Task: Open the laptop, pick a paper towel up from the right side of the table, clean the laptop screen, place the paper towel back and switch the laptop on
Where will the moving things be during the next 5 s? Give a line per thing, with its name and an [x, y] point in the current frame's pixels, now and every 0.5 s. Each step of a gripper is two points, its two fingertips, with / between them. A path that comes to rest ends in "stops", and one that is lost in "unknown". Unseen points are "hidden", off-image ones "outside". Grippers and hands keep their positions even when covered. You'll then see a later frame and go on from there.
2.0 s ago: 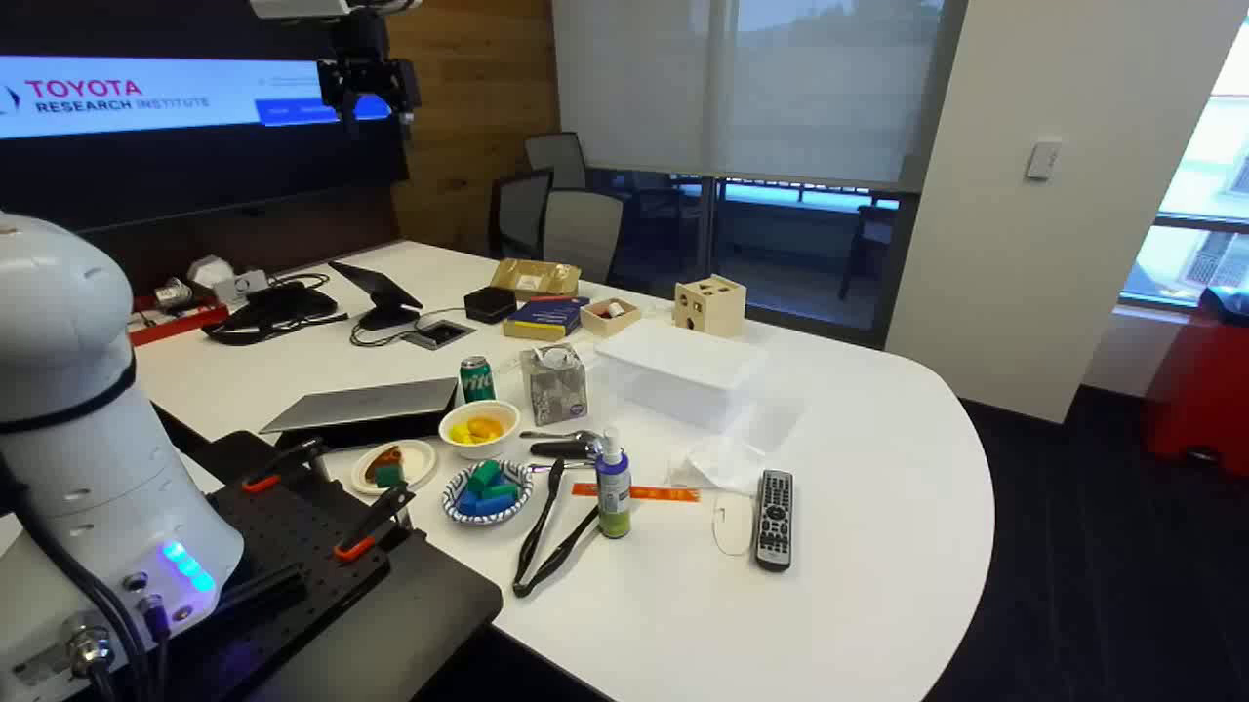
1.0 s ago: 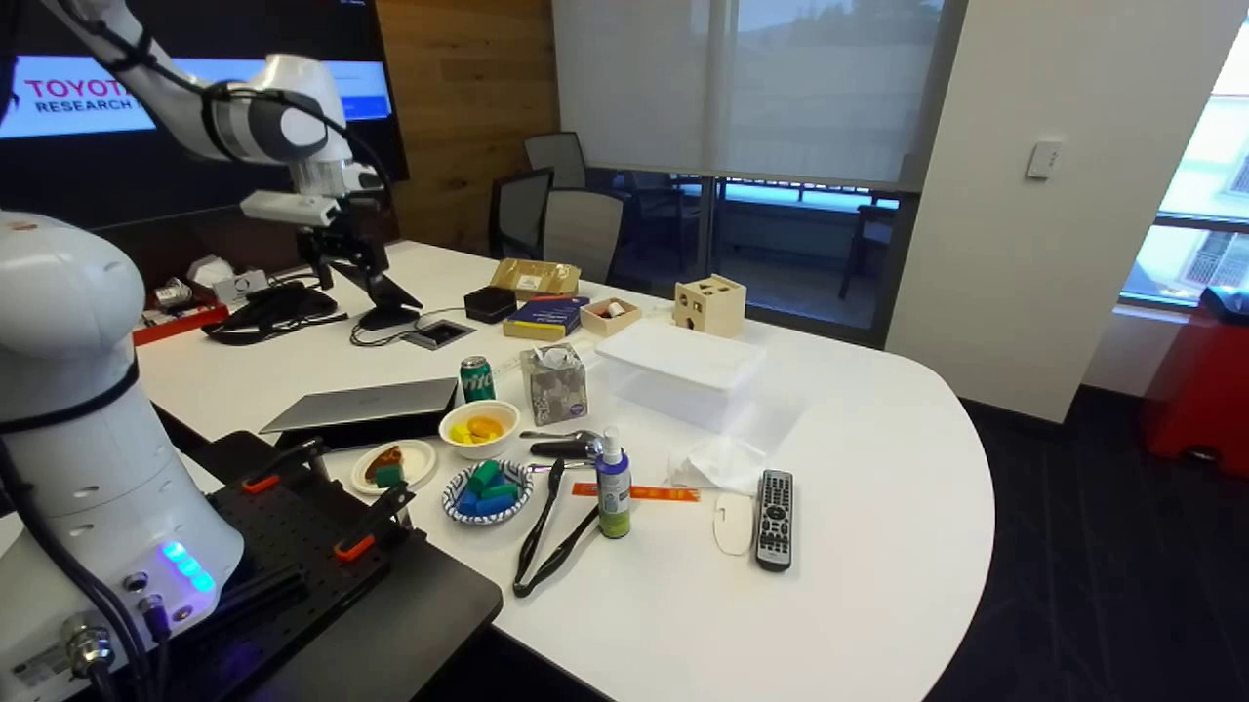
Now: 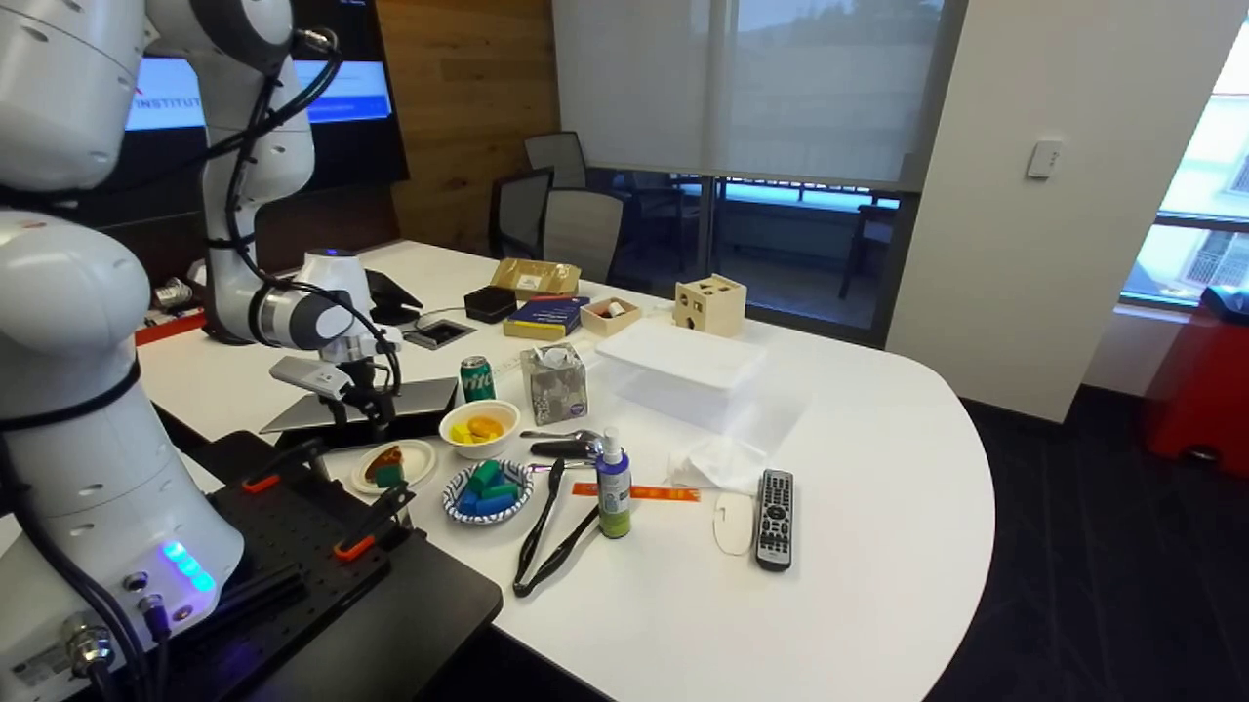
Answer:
grey laptop: [365, 411] [365, 411] [365, 410] [365, 407] [369, 394] [373, 382] [375, 373] [379, 363] stops
gripper: [381, 436]/[344, 423] [386, 450]/[350, 437] [381, 456]/[346, 443] [375, 436]/[340, 421] [381, 392]/[345, 377] [385, 366]/[347, 353] [394, 335]/[354, 327] [405, 306]/[366, 303] [411, 303]/[373, 300] [407, 303]/[369, 299] [470, 292]/[435, 288]

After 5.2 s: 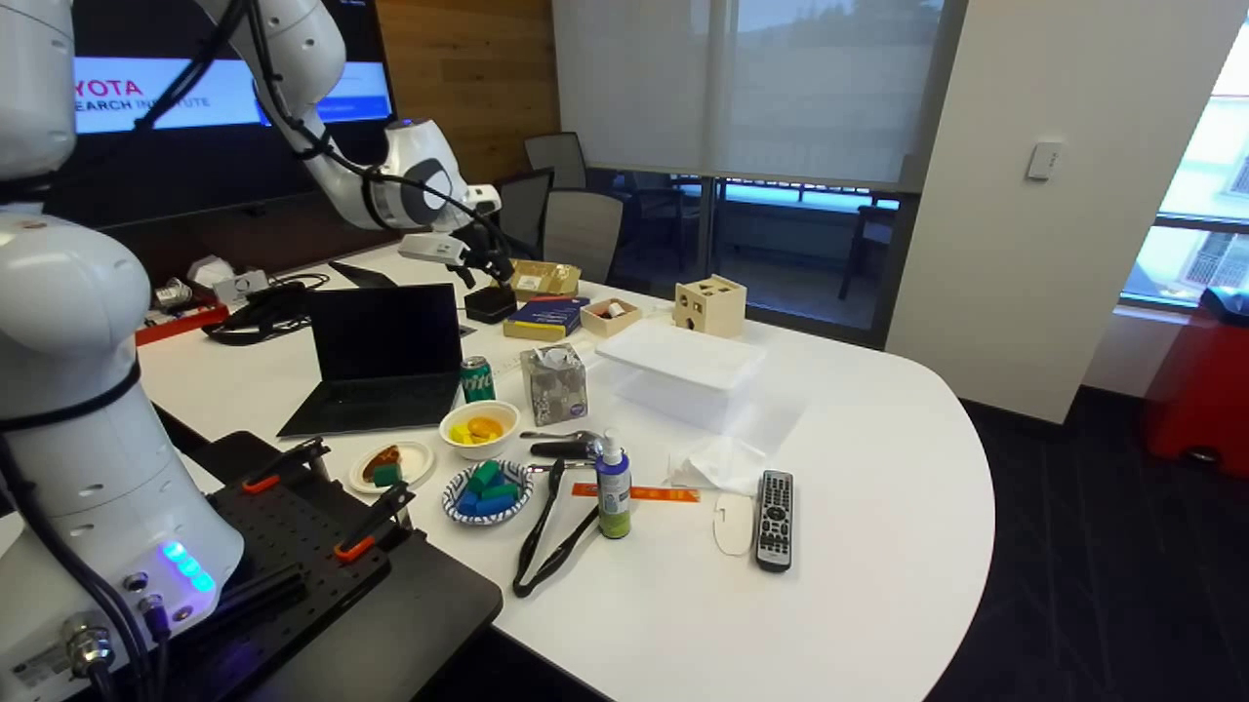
white paper towel: [720, 466] [720, 466] [720, 466] [720, 466] [720, 466] [720, 466] [720, 467] [722, 466] [720, 440] [711, 380] [635, 334]
gripper: [508, 290]/[475, 285] [628, 303]/[595, 297] [636, 306]/[603, 301] [653, 346]/[620, 332] [708, 400]/[674, 383] [723, 432]/[689, 414] [727, 461]/[696, 445] [722, 463]/[709, 456] [722, 451]/[722, 450] [714, 376]/[713, 376] [643, 327]/[642, 327]

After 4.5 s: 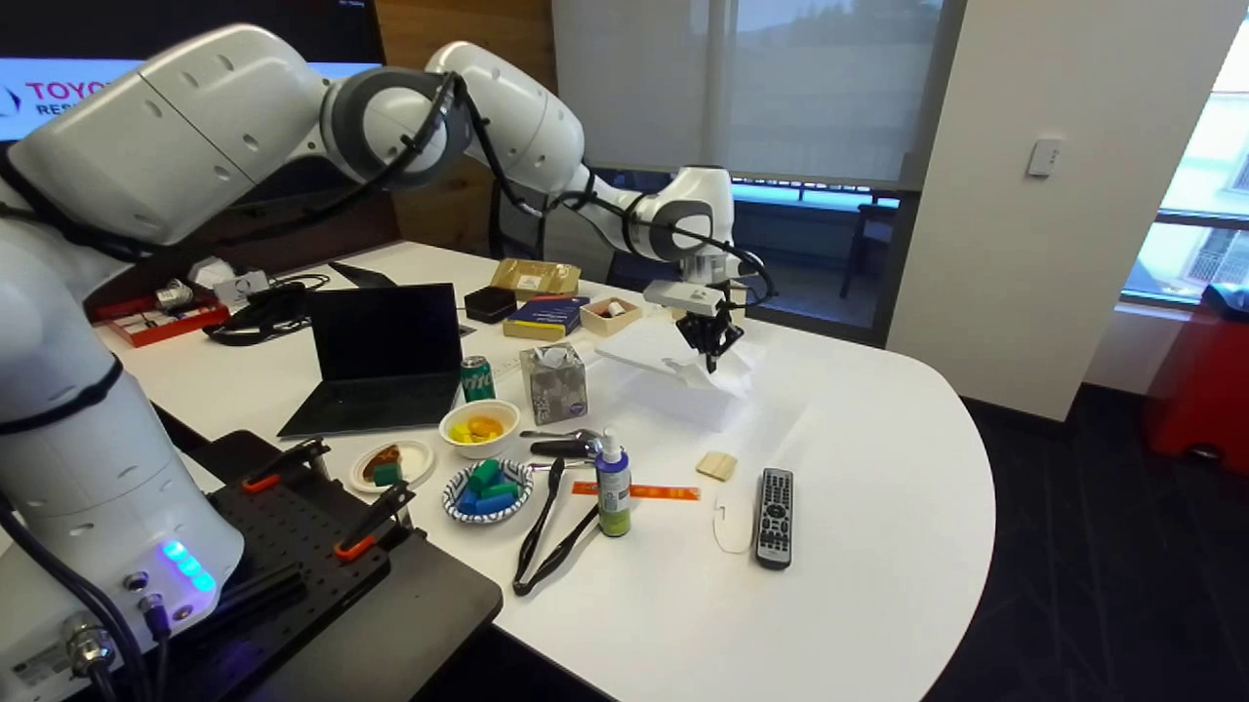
white paper towel: [710, 376] [630, 331] [554, 324] [479, 320] [412, 317] [396, 321] [380, 326] [373, 328] [384, 323] [399, 322] [406, 338]
gripper: [711, 372]/[710, 371] [636, 325]/[635, 325] [533, 301]/[532, 301] [458, 303]/[457, 303] [415, 312]/[414, 312] [398, 321]/[397, 321] [382, 324]/[382, 324] [370, 324]/[370, 324] [380, 315]/[380, 315] [409, 310]/[408, 310] [419, 328]/[418, 328]

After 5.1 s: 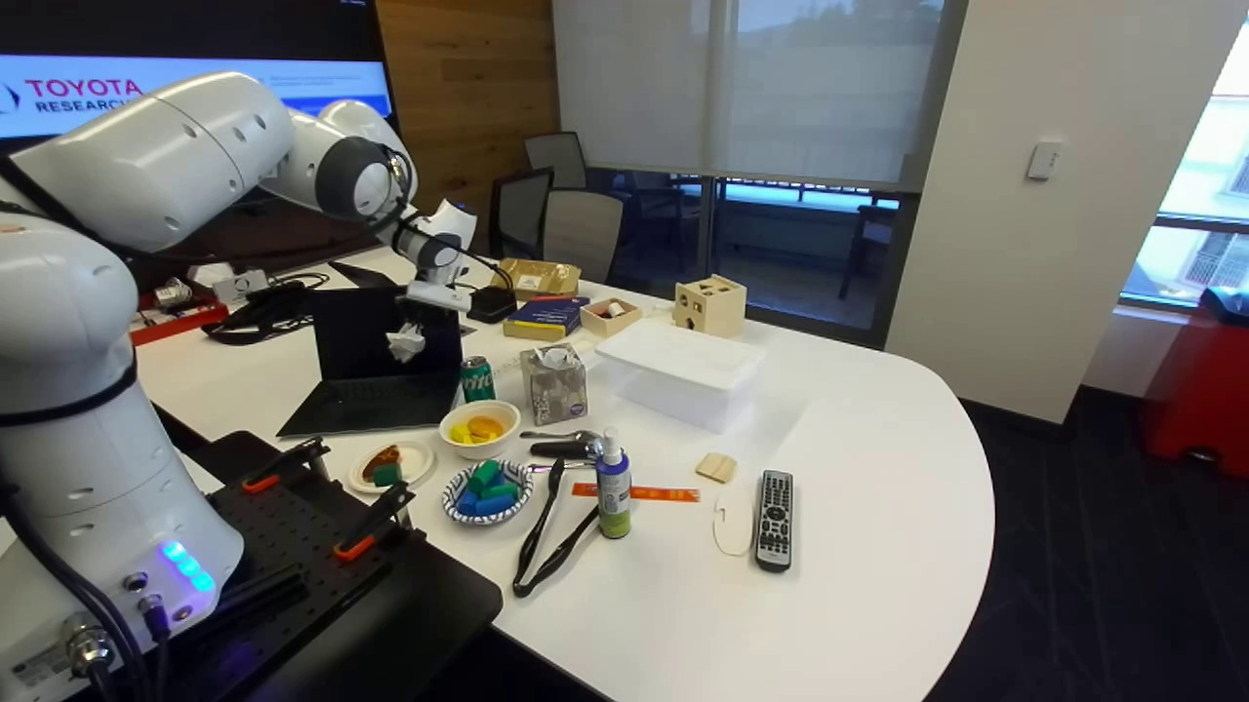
white paper towel: [406, 343] [389, 343] [387, 331] [396, 323] [413, 330] [405, 344] [389, 329] [383, 308] [388, 306] [393, 303] [443, 290]
gripper: [413, 333]/[412, 333] [394, 335]/[393, 335] [381, 323]/[381, 322] [402, 309]/[401, 309] [425, 323]/[425, 322] [410, 336]/[409, 336] [395, 319]/[395, 319] [389, 298]/[388, 298] [380, 292]/[379, 292] [389, 292]/[388, 291] [445, 282]/[445, 282]

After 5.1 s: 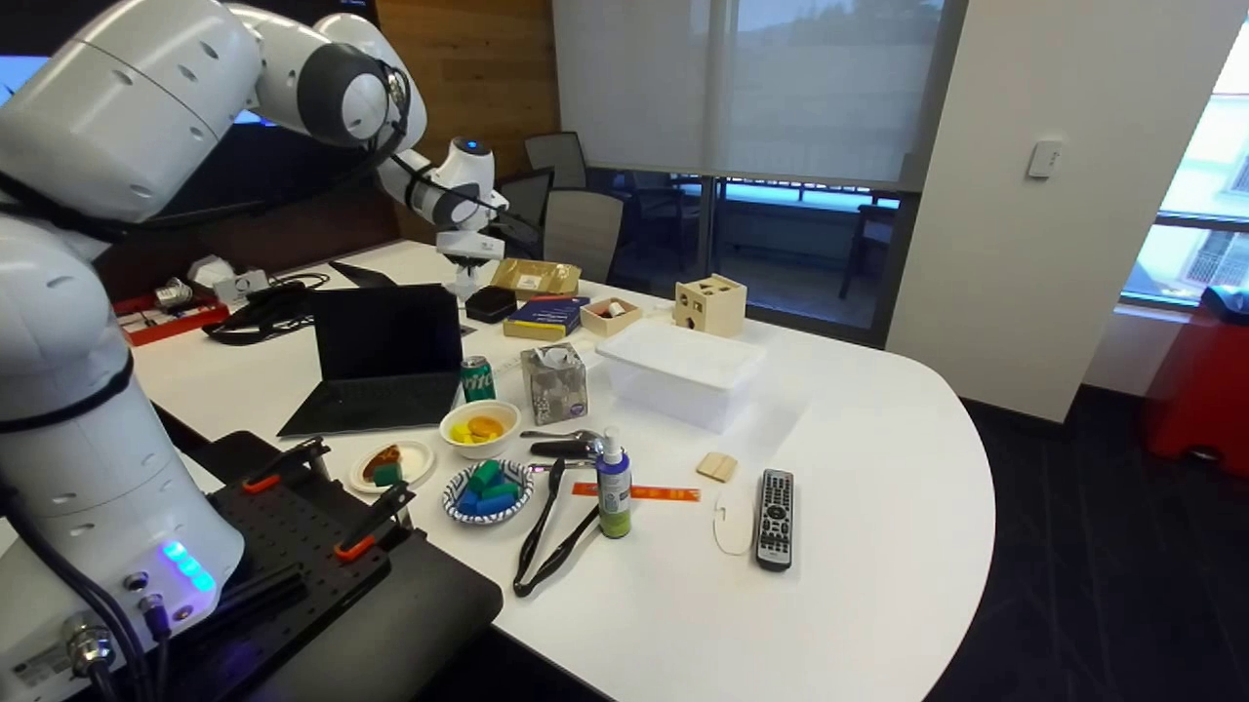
white paper towel: [463, 285] [565, 291] [644, 333] [647, 370] [620, 409] [615, 435] stops
gripper: [469, 273]/[468, 273] [578, 277]/[577, 277] [651, 322]/[651, 322] [650, 364]/[649, 364] [618, 400]/[611, 399] [604, 350]/[585, 348] [523, 314]/[495, 310] [440, 345]/[411, 339] [412, 368]/[403, 366] [409, 376]/[408, 376] [427, 371]/[426, 371]

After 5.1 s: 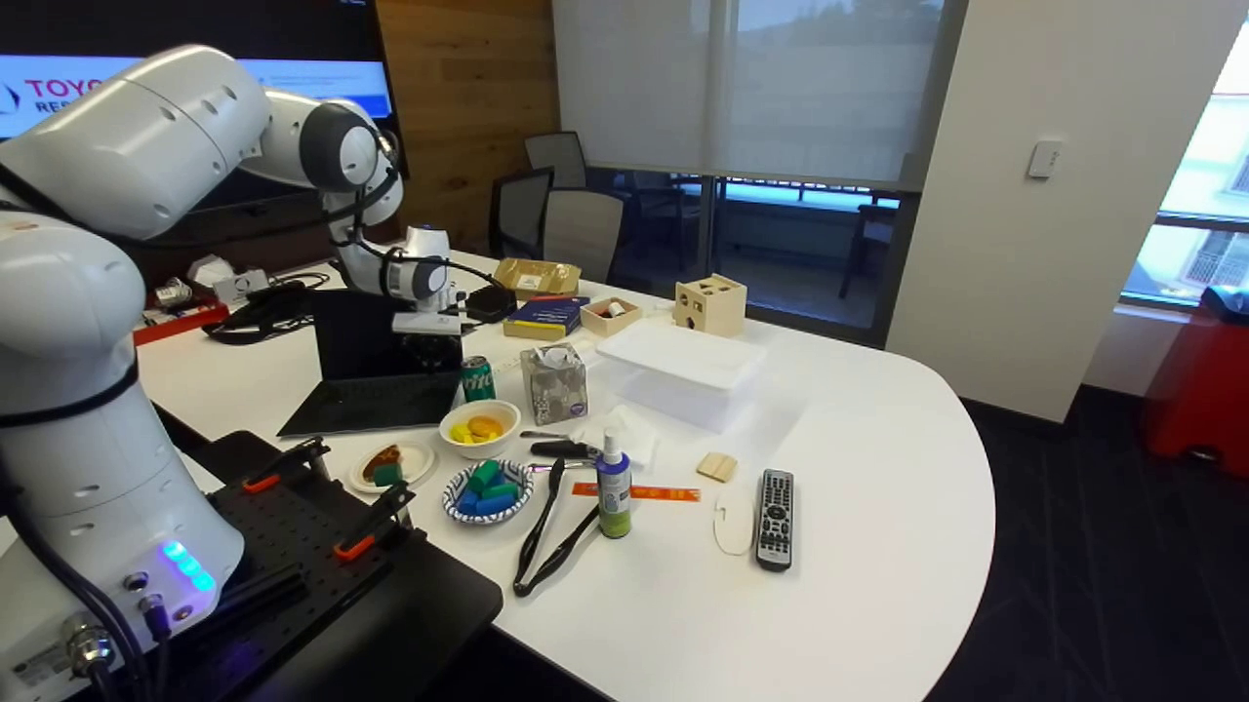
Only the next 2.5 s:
gripper: [432, 372]/[432, 372] [442, 374]/[441, 374] [446, 373]/[446, 373] [449, 372]/[448, 372] [458, 349]/[457, 349] [473, 309]/[454, 310]

